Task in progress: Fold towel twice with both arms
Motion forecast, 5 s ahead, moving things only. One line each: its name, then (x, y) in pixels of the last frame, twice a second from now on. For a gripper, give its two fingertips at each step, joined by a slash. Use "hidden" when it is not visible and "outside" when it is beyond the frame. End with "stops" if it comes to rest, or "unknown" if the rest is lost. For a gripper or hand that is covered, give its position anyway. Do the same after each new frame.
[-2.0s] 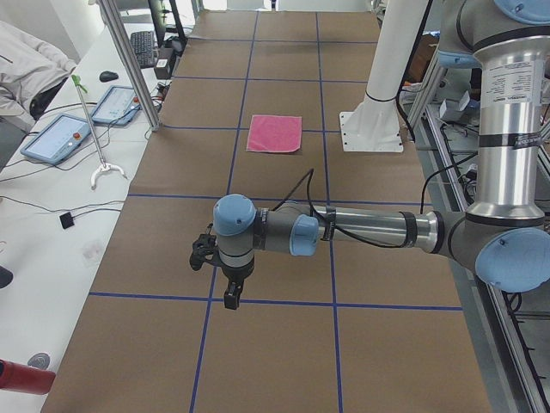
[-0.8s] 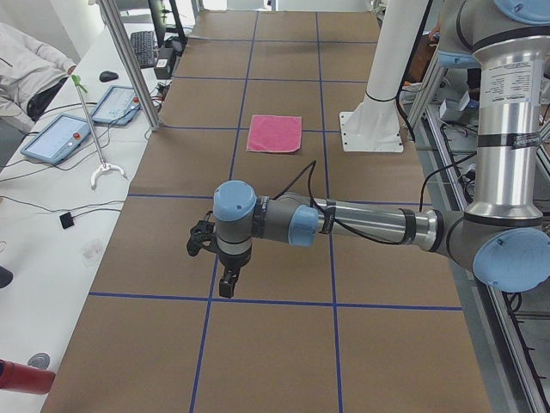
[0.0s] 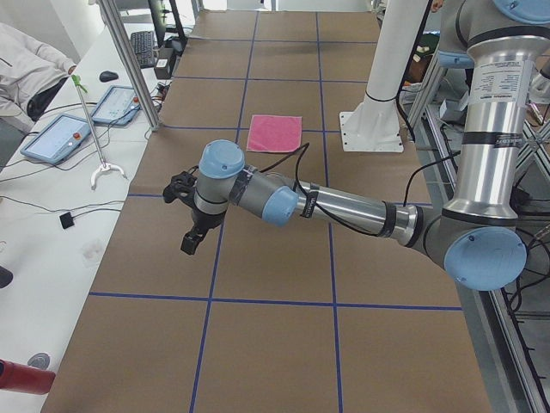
robot's left gripper: (192, 252)/(211, 229) (199, 231)/(218, 211) (221, 200)/(234, 179) (237, 173)/(242, 152) (259, 155)/(258, 134) (280, 149)/(277, 129) (291, 148)/(289, 133) (295, 150)/(293, 140) (297, 151)/(295, 142) stops
robot's right gripper: (264, 5)/outside (261, 11)/(258, 3) (256, 23)/(254, 17) (254, 37)/(256, 34) (255, 53)/(260, 53) (265, 71)/(271, 72) (273, 77)/(279, 79) stops

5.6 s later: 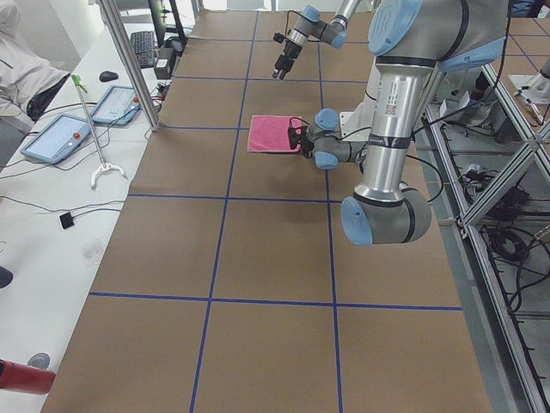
robot's right gripper: (275, 79)/(282, 80) (277, 81)/(283, 82) (280, 90)/(286, 90) (287, 104)/(294, 103) (290, 110)/(298, 109) (293, 112)/(301, 111) (297, 116)/(304, 114) (298, 117)/(303, 116) stops

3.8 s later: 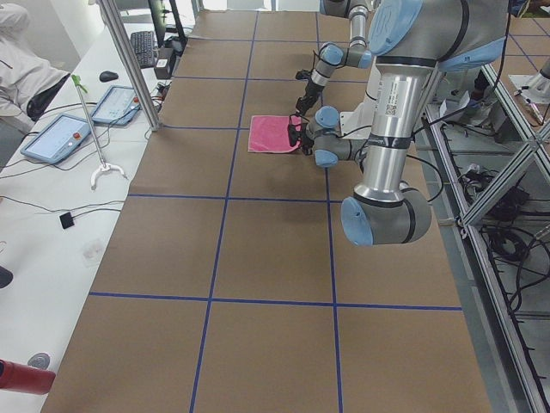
robot's left gripper: (300, 147)/(300, 147) (300, 147)/(300, 147) (300, 147)/(300, 147) (300, 147)/(300, 147) (300, 145)/(300, 145) (302, 137)/(302, 136) (291, 136)/(291, 136) (278, 131)/(278, 131) (267, 135)/(267, 135) (266, 138)/(266, 138) (265, 140)/(265, 140)
robot's right gripper: (298, 117)/(303, 116) (298, 118)/(303, 117) (297, 119)/(301, 118) (298, 117)/(298, 117) (296, 115)/(296, 115) (295, 103)/(296, 103) (294, 100)/(294, 100) (285, 102)/(285, 101) (278, 103)/(278, 103) stops

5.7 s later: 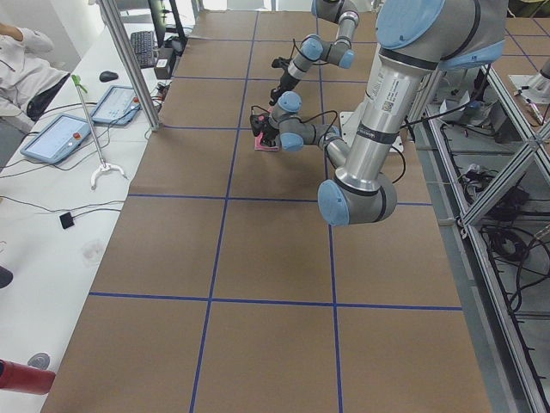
robot's left gripper: (263, 142)/(263, 142) (262, 142)/(261, 141) (258, 147)/(254, 130) (257, 140)/(255, 121) (253, 137)/(251, 117) (252, 132)/(251, 112) (255, 135)/(254, 115) (265, 151)/(264, 132) (273, 153)/(269, 135) (276, 149)/(272, 138) (277, 151)/(273, 141)
robot's right gripper: (272, 106)/(273, 106) (265, 107)/(270, 106) (259, 102)/(268, 99) (251, 87)/(258, 82) (247, 85)/(253, 80) (250, 85)/(253, 80) (249, 81)/(251, 74) (246, 65)/(246, 56) (245, 59)/(245, 50) stops

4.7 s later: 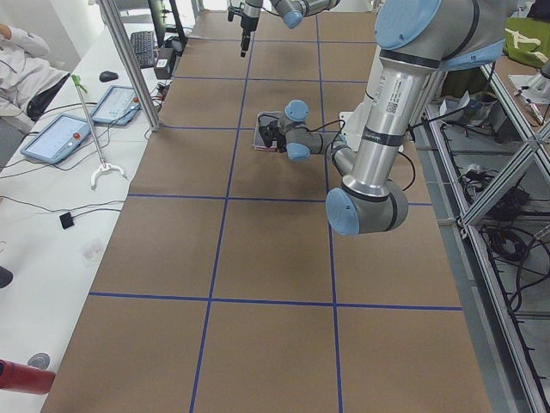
robot's left gripper: (277, 150)/(272, 139) (278, 151)/(274, 141) (279, 151)/(274, 141) (277, 151)/(274, 143) (276, 148)/(276, 147) (278, 144)/(278, 144) (289, 138)/(289, 138) (293, 133)/(293, 133) (290, 124)/(290, 124) (285, 116)/(285, 116) (277, 110)/(277, 110)

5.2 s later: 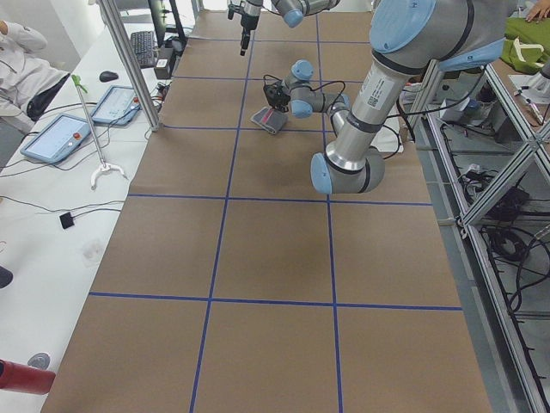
robot's left gripper: (275, 108)/(275, 107) (267, 102)/(267, 102) (258, 101)/(258, 101) (256, 100)/(256, 100) (257, 101)/(257, 101) (261, 105)/(256, 94) (261, 104)/(256, 87) (255, 105)/(254, 91) (241, 125)/(247, 113) (215, 168)/(227, 153) (194, 228)/(211, 206)
robot's right gripper: (244, 57)/(244, 48) (244, 57)/(245, 48) (244, 56)/(245, 48) (244, 56)/(245, 48) (244, 56)/(245, 48) (244, 56)/(245, 48) (244, 56)/(245, 47) (242, 47)/(243, 37) (245, 27)/(242, 17) (254, 10)/(250, 1) outside

